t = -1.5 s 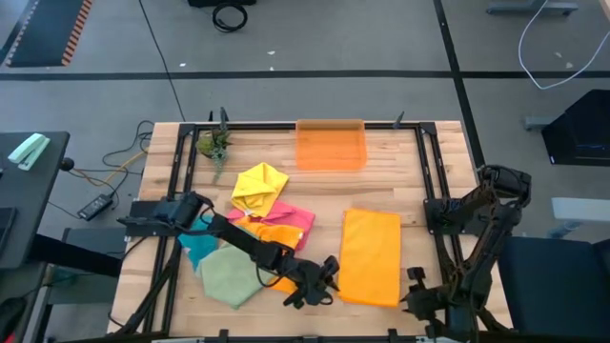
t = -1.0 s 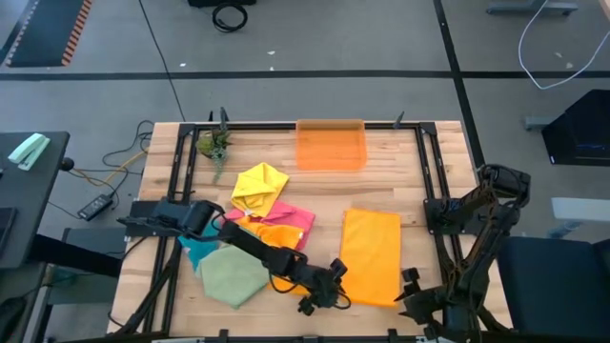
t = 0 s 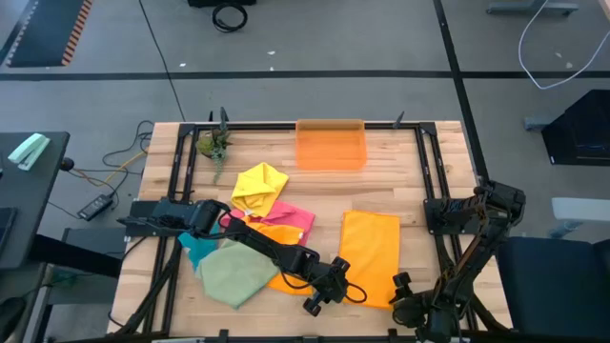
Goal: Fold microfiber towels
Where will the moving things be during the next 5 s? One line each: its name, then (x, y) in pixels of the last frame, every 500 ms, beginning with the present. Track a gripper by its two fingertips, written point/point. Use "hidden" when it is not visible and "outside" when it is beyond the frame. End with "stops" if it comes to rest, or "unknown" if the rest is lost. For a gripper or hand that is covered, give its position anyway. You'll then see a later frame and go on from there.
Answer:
orange microfiber towel: (369, 259) (365, 257) (362, 255) (358, 253) (357, 252) (358, 253) (358, 252) (356, 241) (355, 234) (355, 232) (355, 226)
robot's left gripper: (341, 290)/(338, 294) (340, 291)/(339, 292) (336, 283)/(335, 283) (342, 231)/(342, 232) (345, 218)/(344, 223) (343, 229)/(340, 236) (345, 229)/(345, 230) (338, 215)/(338, 215) (338, 214)/(338, 215) (334, 210)/(334, 210) (335, 198)/(335, 201)
robot's right gripper: (395, 316)/(390, 303) (391, 304)/(390, 303) (383, 285)/(383, 284) (387, 246)/(388, 246) (388, 246)/(390, 242) (384, 245)/(389, 238) (386, 242)/(386, 242) (383, 229)/(383, 228) (374, 241)/(374, 241) (371, 251)/(371, 251) (377, 235)/(377, 235)

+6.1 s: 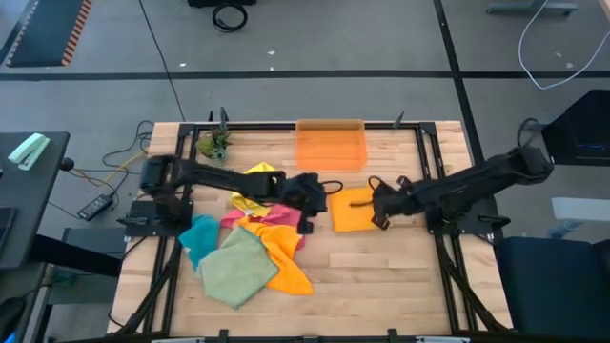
orange microfiber towel: (355, 209) (356, 209) (368, 206) (380, 202) stops
orange microfiber towel: (274, 253) (274, 253) (272, 254) (269, 254) (269, 254) (269, 254) (269, 254) (269, 254) (278, 253) (308, 253) (331, 256)
pale green microfiber towel: (235, 269) (235, 269) (234, 270) (232, 272) (232, 272) (232, 272) (232, 272) (232, 272) (236, 276) (260, 281) (286, 283)
robot's left gripper: (327, 209)/(327, 212) (289, 216)/(289, 217) (265, 229)/(265, 237) (249, 229)/(249, 236) (256, 243)/(255, 250) (261, 248)/(260, 255) (265, 243)/(264, 250) (265, 244)/(264, 251) (265, 243)/(264, 251) (270, 242)/(269, 250) (279, 269)/(277, 276)
robot's right gripper: (381, 200)/(381, 200) (359, 215)/(359, 215) (365, 216)/(365, 216) (381, 204)/(381, 204) (330, 226)/(330, 225) (284, 235)/(288, 228) (283, 236)/(290, 229) (276, 237)/(282, 230) (286, 236)/(286, 235) (365, 249)/(365, 249) (381, 243)/(381, 243)

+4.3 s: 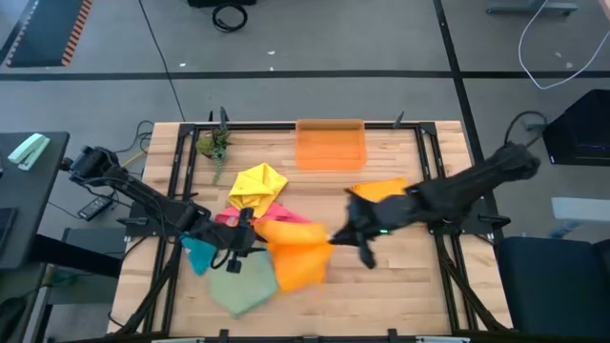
orange microfiber towel: (293, 252) (332, 256) (331, 256) (330, 256) (330, 257) (332, 258) (333, 259) (336, 261) (335, 260) (333, 260) (339, 223)
pale green microfiber towel: (243, 280) (286, 283) (286, 283) (286, 283) (280, 273) (265, 250) (251, 226) (239, 227) stops
robot's left gripper: (268, 242)/(266, 249) (276, 262)/(274, 269) (278, 263)/(274, 274) (261, 255)/(261, 273) (258, 264)/(258, 265) (230, 211)/(230, 212) (251, 220)/(254, 233) (312, 234)/(311, 248) (314, 232)/(312, 242) (310, 239)/(310, 240) (310, 200)/(310, 201)
robot's right gripper: (334, 242)/(334, 242) (384, 243)/(384, 243) (381, 244)/(381, 244) (380, 245)/(380, 245) (380, 245)/(380, 245) (380, 246)/(380, 246) (394, 266)/(394, 266) (397, 272)/(397, 272) (397, 272)/(397, 272) (393, 267)/(393, 267) (386, 220)/(386, 220)

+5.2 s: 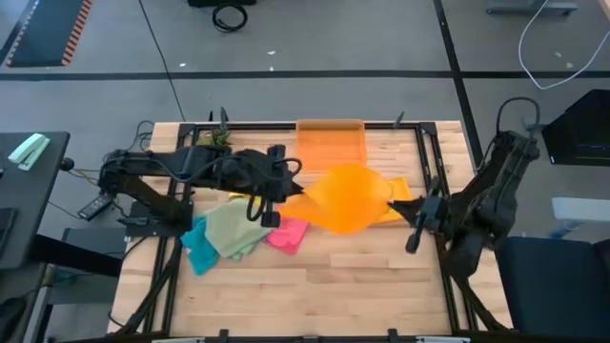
orange microfiber towel: (343, 199) (337, 229) (331, 259) (327, 276) stops
robot's left gripper: (304, 193)/(304, 193) (282, 284)/(282, 284) (268, 267)/(268, 268) (270, 268)/(269, 275) (282, 274)/(283, 291) (334, 297)/(334, 310) (337, 307)/(337, 321) (337, 304)/(338, 317) (336, 309)/(336, 317) (336, 310)/(336, 315) (334, 316)/(334, 317)
robot's right gripper: (388, 204)/(388, 204) (374, 314)/(374, 314) (364, 322)/(365, 318) (372, 286)/(373, 277) (370, 275)/(369, 264) (375, 280)/(373, 270) (372, 280)/(370, 271) (373, 282)/(371, 273) (368, 282)/(366, 272) stops

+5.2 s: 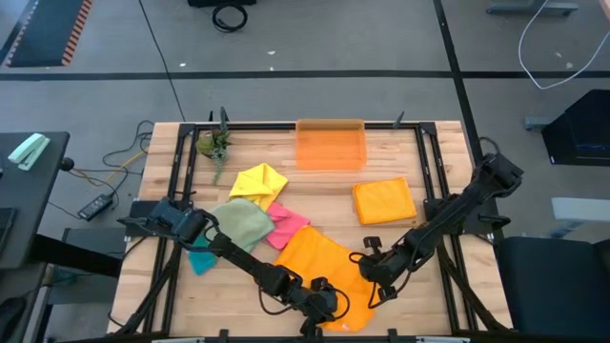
orange microfiber towel: (326, 277) (331, 280) (367, 271) (354, 234) (338, 233) (336, 243) (335, 252) stops
robot's left gripper: (334, 320)/(334, 320) (332, 328)/(332, 328) (302, 271)/(302, 271) (312, 209)/(312, 209) (295, 310)/(295, 311) (294, 319)/(294, 319) (301, 235)/(301, 235) (298, 224)/(298, 225) (296, 223)/(297, 226) (294, 219)/(299, 227) (313, 236)/(315, 240)
robot's right gripper: (363, 277)/(363, 275) (390, 281)/(390, 281) (414, 230)/(414, 229) (410, 195)/(410, 195) (386, 313)/(386, 313) (383, 313)/(383, 313) (371, 238)/(371, 238) (373, 225)/(373, 225) (376, 224)/(376, 224) (371, 222)/(376, 216) (359, 261)/(362, 254)

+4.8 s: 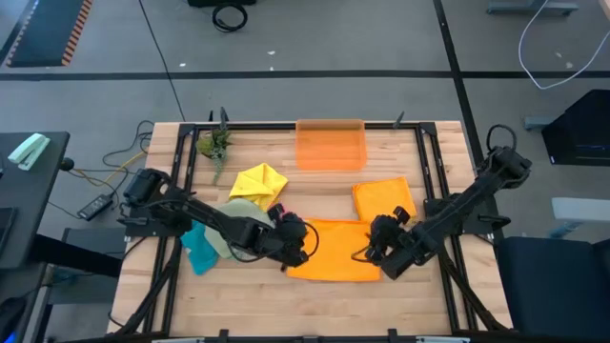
orange microfiber towel: (335, 251) (335, 251) (350, 260) (351, 261) (352, 272) stops
robot's left gripper: (304, 224)/(308, 233) (315, 250)/(315, 251) (322, 302)/(322, 303) (327, 254)/(327, 255) (319, 285)/(319, 286) (331, 275)/(331, 275) (327, 300)/(327, 300) (323, 250)/(323, 250) (324, 244)/(324, 246) (325, 239)/(319, 247) (320, 231)/(314, 237)
robot's right gripper: (365, 237)/(372, 227) (360, 273)/(360, 273) (385, 264)/(385, 264) (344, 284)/(344, 284) (367, 305)/(367, 305) (375, 269)/(375, 269) (361, 244)/(361, 244) (360, 281)/(360, 281) (354, 310)/(354, 310) (352, 310)/(352, 308) (339, 319)/(339, 316)

